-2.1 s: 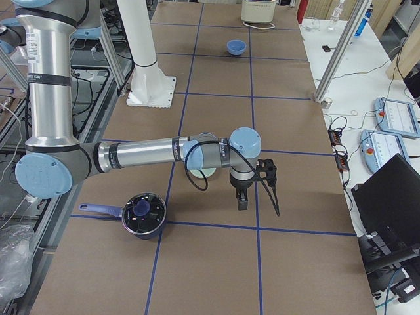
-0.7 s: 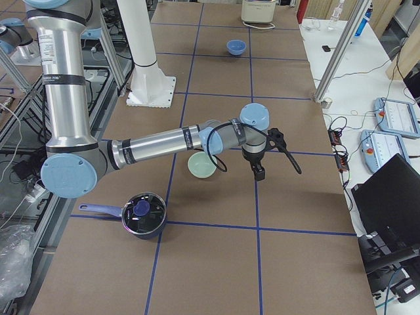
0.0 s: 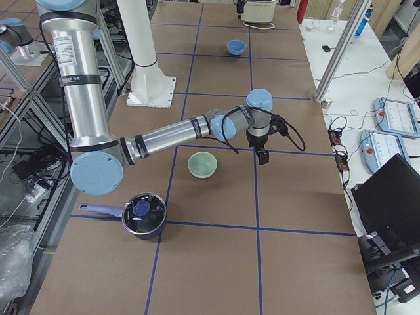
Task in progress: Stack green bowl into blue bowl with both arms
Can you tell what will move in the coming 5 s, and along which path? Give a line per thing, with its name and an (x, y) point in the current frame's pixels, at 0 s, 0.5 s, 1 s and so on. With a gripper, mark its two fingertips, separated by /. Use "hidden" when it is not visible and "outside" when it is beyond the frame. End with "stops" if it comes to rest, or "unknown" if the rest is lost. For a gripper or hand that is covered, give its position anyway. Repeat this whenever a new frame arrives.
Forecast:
blue bowl: (236, 47) (236, 48) (235, 48) (235, 50) (238, 60) (236, 74) (229, 88) stops
robot's left gripper: (242, 13)/(240, 18) (240, 32)/(237, 38) (238, 40)/(236, 44) (237, 44)/(237, 44) (242, 51)/(242, 51) (234, 71)/(234, 71) (229, 82)/(229, 83) (228, 84)/(228, 84) (233, 78)/(233, 83) (246, 54)/(246, 59) (257, 23)/(254, 28)
robot's right gripper: (252, 147)/(261, 163) (251, 146)/(260, 162) (251, 146)/(260, 162) (251, 146)/(260, 162) (251, 146)/(260, 162) (251, 146)/(260, 162) (251, 146)/(260, 162) (251, 146)/(260, 161) (251, 146)/(260, 161) (250, 145)/(259, 160) (242, 144)/(251, 160)

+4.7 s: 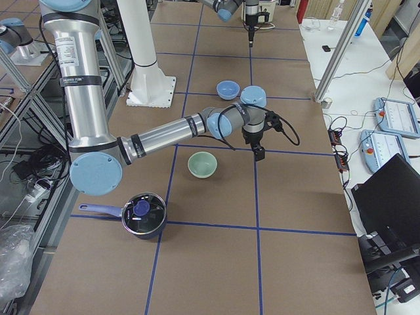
green bowl: (202, 165) (202, 165) (202, 165) (202, 165) (202, 164) (202, 163) (208, 151) (231, 114) (237, 93) (231, 85) (227, 80)
robot's left gripper: (252, 41)/(251, 46) (257, 10)/(253, 16) outside outside outside outside outside outside outside stops
robot's right gripper: (248, 144)/(257, 159) (236, 147)/(245, 162) (220, 155)/(230, 170) (210, 164)/(219, 178) (207, 171)/(212, 181) (206, 178)/(207, 179) (209, 166)/(209, 167) (233, 125)/(233, 126) (233, 90)/(233, 91) (224, 86)/(224, 86) (225, 88)/(224, 89)

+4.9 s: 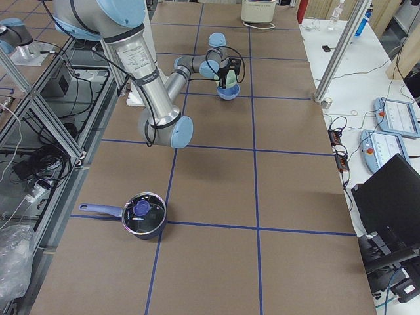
green bowl: (227, 79) (228, 81) (228, 84) (229, 86) stops
robot's right gripper: (224, 87)/(224, 88) (225, 91)/(225, 92) (226, 93)/(226, 93) (227, 93)/(227, 93) (227, 93)/(227, 94) (228, 92)/(227, 95) (233, 85)/(233, 95) (252, 95)/(253, 108) (270, 124)/(273, 140) (263, 167)/(266, 187) (240, 193)/(239, 216)

